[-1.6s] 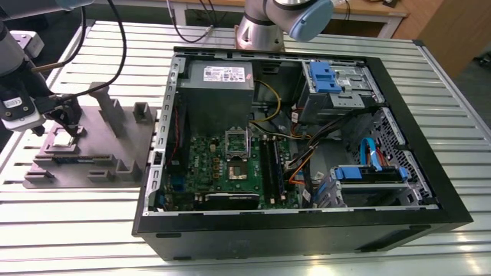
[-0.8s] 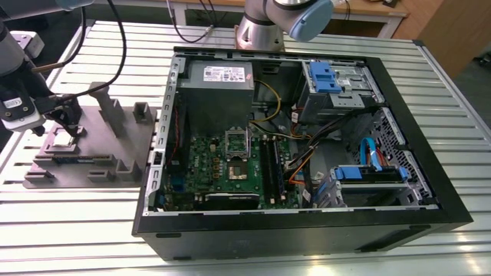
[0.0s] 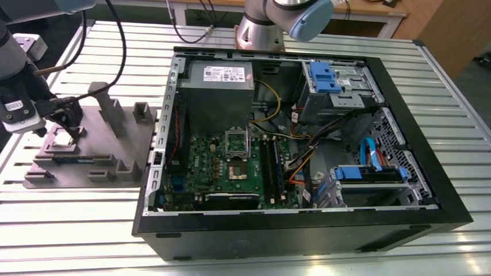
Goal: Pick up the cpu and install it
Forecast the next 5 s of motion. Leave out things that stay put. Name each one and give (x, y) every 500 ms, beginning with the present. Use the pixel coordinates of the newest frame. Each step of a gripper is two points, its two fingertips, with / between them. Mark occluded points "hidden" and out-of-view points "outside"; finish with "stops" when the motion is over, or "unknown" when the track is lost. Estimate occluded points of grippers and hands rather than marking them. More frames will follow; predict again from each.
gripper: (78, 133)/(50, 132) (80, 134)/(51, 133) (81, 136)/(53, 135) (81, 136)/(53, 136) (82, 137)/(54, 136) (82, 138)/(55, 137) (82, 138)/(55, 137) (81, 138)/(57, 138) stops

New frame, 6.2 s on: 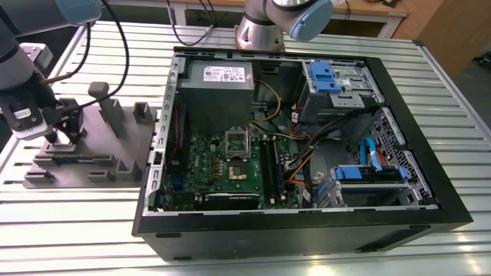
silver square CPU: (63, 139) (62, 138) (62, 137) (62, 137) (61, 136) (61, 136) (61, 136) (60, 135) (59, 134) (58, 132) (56, 131)

